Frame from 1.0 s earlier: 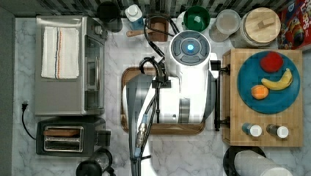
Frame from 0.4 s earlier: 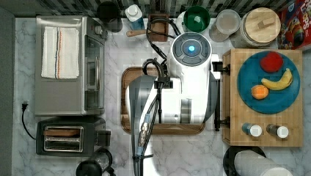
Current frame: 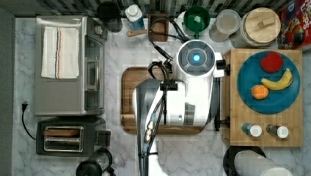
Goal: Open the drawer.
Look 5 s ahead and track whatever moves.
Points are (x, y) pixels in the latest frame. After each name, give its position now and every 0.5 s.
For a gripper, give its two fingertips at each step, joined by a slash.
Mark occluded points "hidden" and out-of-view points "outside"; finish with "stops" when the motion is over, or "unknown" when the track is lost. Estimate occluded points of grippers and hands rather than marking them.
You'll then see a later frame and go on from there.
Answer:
wooden drawer with black handle: (258, 96) (258, 96) (258, 96) (258, 96) (258, 96) (258, 96) (258, 96) (258, 96) (258, 96) (258, 96) (244, 96)
gripper: (194, 83)/(174, 68) (197, 88)/(175, 81) (208, 86)/(186, 82) (213, 93)/(192, 90) (219, 89)/(198, 88) (222, 97)/(201, 96) (222, 96)/(201, 95) (222, 93)/(202, 91) (222, 93)/(202, 90) (221, 93)/(202, 88) (215, 93)/(197, 86)

